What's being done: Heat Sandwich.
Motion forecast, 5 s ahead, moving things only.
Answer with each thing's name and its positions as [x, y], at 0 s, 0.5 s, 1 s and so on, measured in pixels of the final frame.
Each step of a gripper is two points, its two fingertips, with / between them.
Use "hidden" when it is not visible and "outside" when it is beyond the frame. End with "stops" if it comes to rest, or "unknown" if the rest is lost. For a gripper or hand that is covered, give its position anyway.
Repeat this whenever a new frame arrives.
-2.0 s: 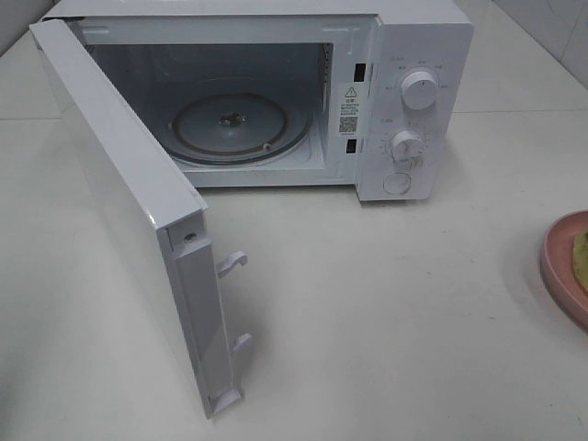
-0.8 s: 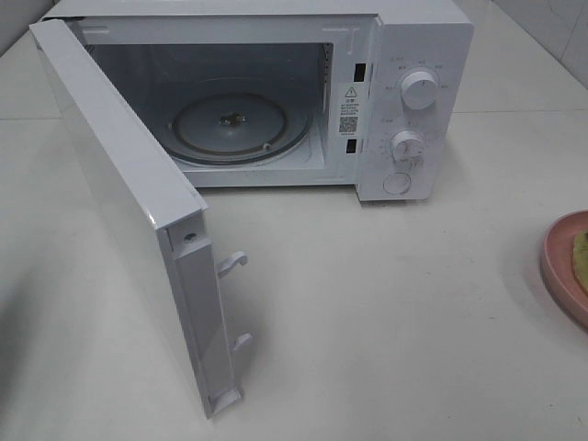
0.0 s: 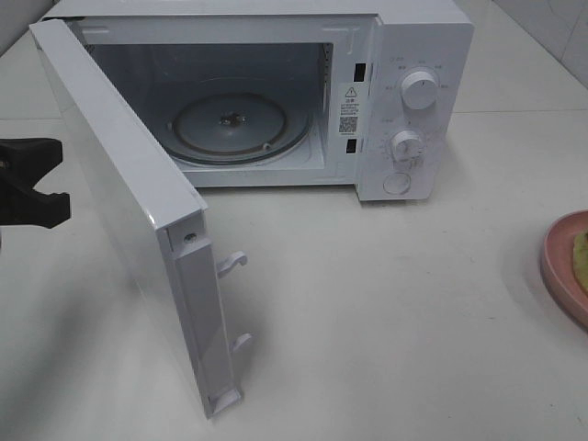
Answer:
white microwave door: [134, 208] [183, 179] [214, 144] [218, 125] [218, 122] [218, 121] [219, 118] stops
left gripper: [68, 208]/[61, 152] [135, 179]/[125, 130] [201, 157]/[187, 113] [270, 149]/[247, 108] [327, 139]/[299, 102] [356, 117]/[324, 87] [384, 124]/[352, 93] [381, 122]/[349, 92] [377, 116]/[346, 88] [357, 131]/[330, 101] [309, 182]/[293, 146]

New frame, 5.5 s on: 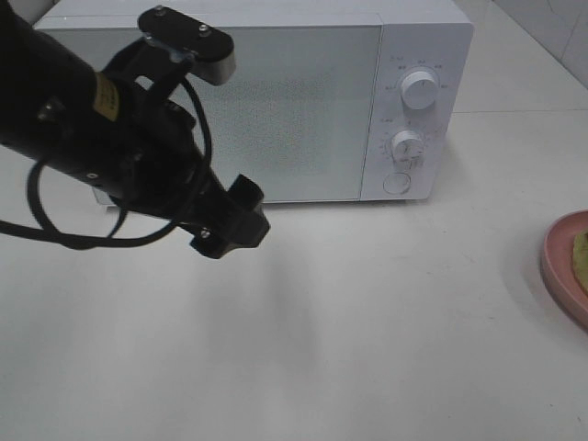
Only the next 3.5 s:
left gripper: [261, 233]/[255, 190] [77, 204]/[80, 181] outside outside outside outside outside outside

